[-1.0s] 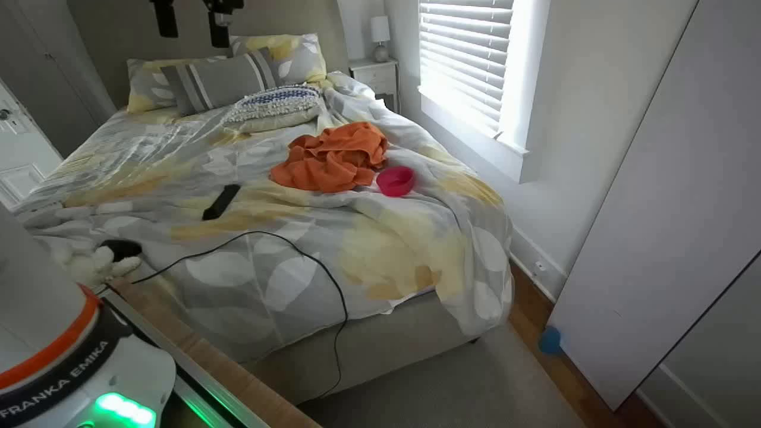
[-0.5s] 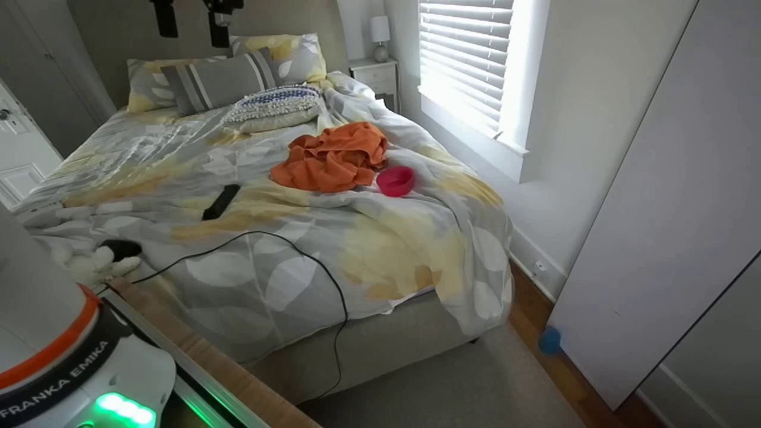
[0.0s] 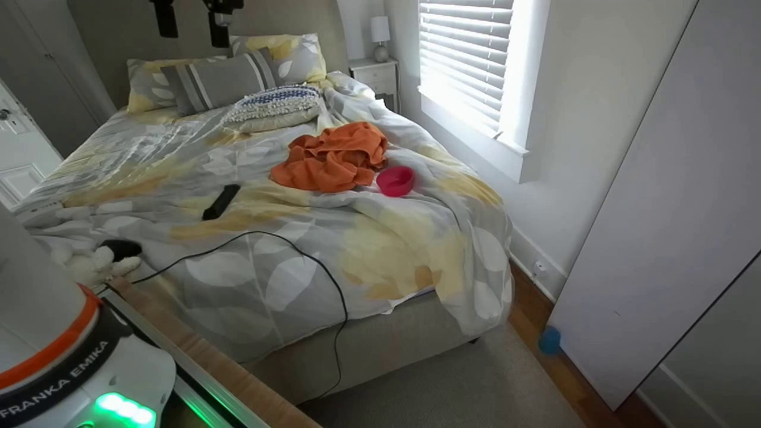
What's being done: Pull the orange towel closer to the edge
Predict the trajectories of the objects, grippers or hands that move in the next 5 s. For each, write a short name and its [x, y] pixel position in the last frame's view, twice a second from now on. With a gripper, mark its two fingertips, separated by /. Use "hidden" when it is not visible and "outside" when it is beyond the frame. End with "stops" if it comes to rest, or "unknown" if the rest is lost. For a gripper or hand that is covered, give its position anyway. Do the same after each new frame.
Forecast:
gripper: [222, 48]/[174, 40] [222, 48]/[174, 40] [238, 43]/[191, 35] [270, 61]/[232, 58] [306, 88]/[278, 79] [322, 113]/[301, 98] [322, 107]/[301, 93] [315, 130]/[300, 110] [337, 151]/[329, 129] [361, 158]/[358, 135] [361, 155]/[362, 133]

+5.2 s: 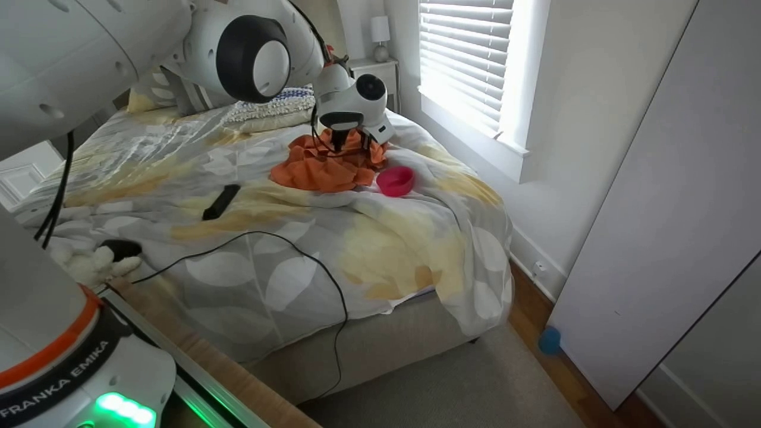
orange towel: [333, 158] [332, 159] [330, 160] [326, 162] [322, 168] [312, 181] [304, 195] [309, 206] [317, 214] [327, 218] [334, 253]
gripper: [365, 150]/[366, 133] [359, 146]/[359, 143] [344, 148]/[344, 147] [339, 143]/[338, 142] [306, 149]/[305, 148] [276, 157]/[276, 156] [281, 173]/[280, 172] [290, 191]/[289, 190] [310, 202]/[310, 203] [358, 213]/[357, 213] [374, 190]/[369, 185]

